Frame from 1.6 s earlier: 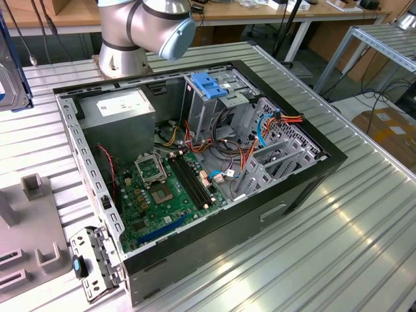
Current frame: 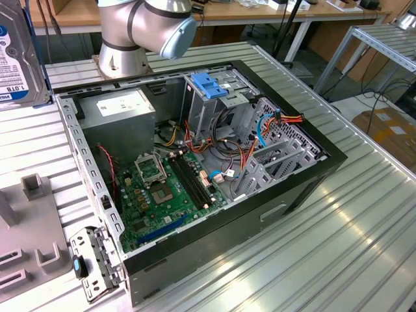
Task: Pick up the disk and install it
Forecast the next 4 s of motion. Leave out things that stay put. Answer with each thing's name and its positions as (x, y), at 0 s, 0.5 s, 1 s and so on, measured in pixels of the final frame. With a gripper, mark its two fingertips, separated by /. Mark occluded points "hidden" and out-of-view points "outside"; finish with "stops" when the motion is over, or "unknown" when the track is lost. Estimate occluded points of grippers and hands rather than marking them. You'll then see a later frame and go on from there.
hard disk in blue caddy: (20, 57) (24, 56) (29, 54) (33, 54) (36, 54) (40, 55) (43, 57) (46, 58) (49, 58)
gripper: outside outside outside outside outside outside (0, 33)/(3, 45) (5, 34)/(8, 46) (11, 35)/(14, 47)

